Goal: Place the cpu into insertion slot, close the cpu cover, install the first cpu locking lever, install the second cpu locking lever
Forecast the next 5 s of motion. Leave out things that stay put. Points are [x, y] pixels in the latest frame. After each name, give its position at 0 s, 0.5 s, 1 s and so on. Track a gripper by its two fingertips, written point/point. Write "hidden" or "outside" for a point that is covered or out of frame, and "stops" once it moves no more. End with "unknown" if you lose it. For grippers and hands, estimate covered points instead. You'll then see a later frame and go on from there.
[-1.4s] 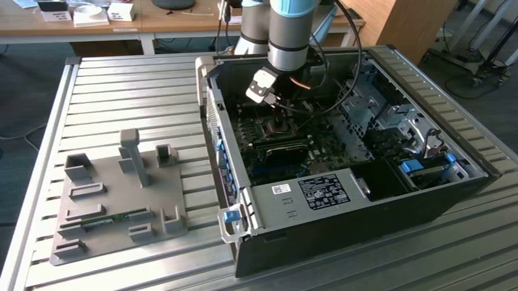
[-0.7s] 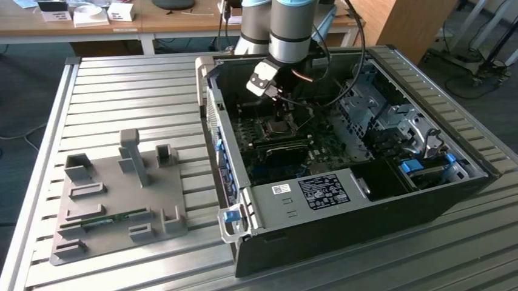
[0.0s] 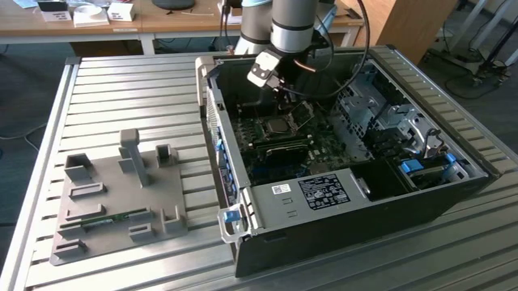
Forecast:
gripper: [283, 114]/[283, 114] [283, 110]/[283, 110] [284, 107]/[284, 107] [285, 105]/[285, 105] [285, 105]/[285, 105] [286, 105]/[286, 105] [290, 104]/[289, 104] [291, 104]/[291, 104] stops

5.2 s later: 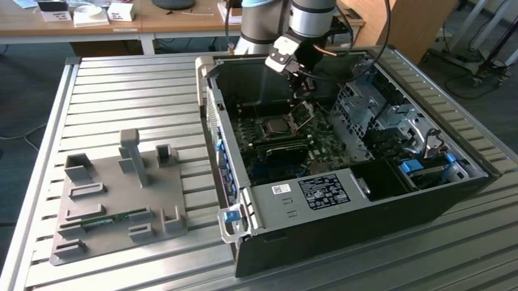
gripper: [296, 103]/[296, 103] [300, 103]/[300, 103] [300, 103]/[300, 103] [300, 103]/[300, 103] [298, 103]/[298, 103] [293, 105]/[293, 105] [288, 107]/[288, 107] [287, 109]/[287, 109] [287, 111]/[287, 111] [286, 113]/[286, 113] [285, 116]/[285, 115]

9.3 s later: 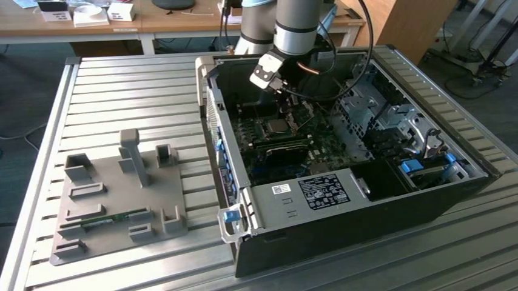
gripper: [284, 118]/[283, 118] [284, 115]/[284, 115] [285, 113]/[285, 112] [285, 110]/[285, 110] [286, 109]/[286, 109] stops

